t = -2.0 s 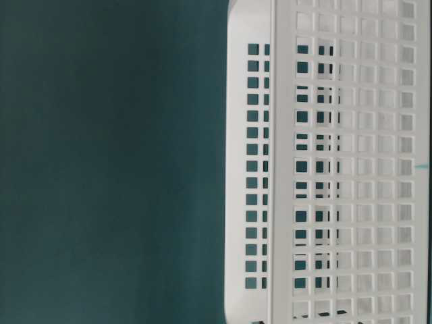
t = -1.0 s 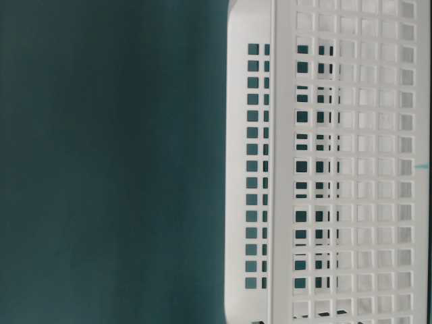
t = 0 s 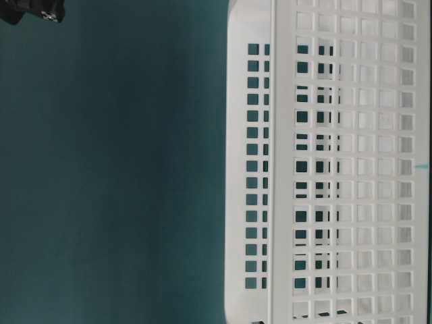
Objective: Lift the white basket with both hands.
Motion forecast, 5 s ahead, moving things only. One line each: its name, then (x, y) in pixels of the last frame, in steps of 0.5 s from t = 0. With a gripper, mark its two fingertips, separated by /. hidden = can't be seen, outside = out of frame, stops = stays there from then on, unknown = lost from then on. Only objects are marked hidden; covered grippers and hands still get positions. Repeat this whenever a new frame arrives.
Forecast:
white plastic basket: (327, 163) (327, 163) (327, 163) (327, 163) (327, 163) (327, 163) (326, 169) (327, 168) (301, 163) (188, 152) (60, 139)
right gripper: (159, 0)/(159, 0) (173, 0)/(173, 0) (211, 8)/(211, 7) (269, 26)/(269, 22) (304, 46)/(304, 42) (307, 42)/(306, 39) (319, 10)/(307, 0) (321, 10)/(309, 0) (293, 6)/(282, 0) (208, 1)/(201, 0) outside
left gripper: outside outside outside (287, 296)/(287, 300) (306, 291)/(306, 294) (306, 291)/(306, 295) (316, 323)/(300, 323) (316, 322)/(300, 323) (286, 317)/(272, 323) (170, 308)/(162, 323) (80, 300)/(71, 323)

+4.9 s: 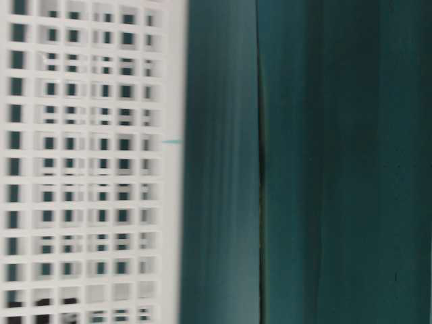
white plastic basket: (78, 140) (0, 138) (0, 142) hidden hidden hidden hidden (61, 154) (170, 158) (233, 161) (284, 165)
right gripper: outside outside outside outside outside outside outside (45, 1)/(40, 0) (159, 5)/(153, 0) (217, 6)/(212, 0) (284, 2)/(276, 0)
left gripper: (80, 300)/(71, 323) outside outside outside outside outside outside (37, 319)/(30, 323) (131, 312)/(122, 323) (208, 322)/(195, 323) (263, 323)/(248, 323)

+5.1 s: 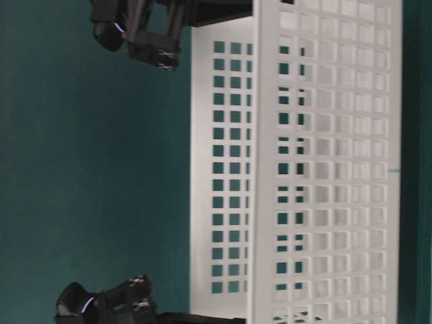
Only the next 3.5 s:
white plastic basket: (295, 166) (316, 163) (323, 164) stops
right gripper: (298, 1)/(290, 0) (319, 0)/(308, 0) (325, 0)/(315, 0) (327, 4)/(318, 0) (328, 19)/(324, 6) (320, 45)/(320, 39) (274, 52)/(274, 49) (178, 35)/(178, 32)
left gripper: (275, 323)/(260, 323) (298, 323)/(282, 323) (305, 323)/(290, 323) (311, 318)/(299, 323) (304, 296)/(303, 305) (308, 287)/(308, 292) (288, 299)/(288, 303) outside

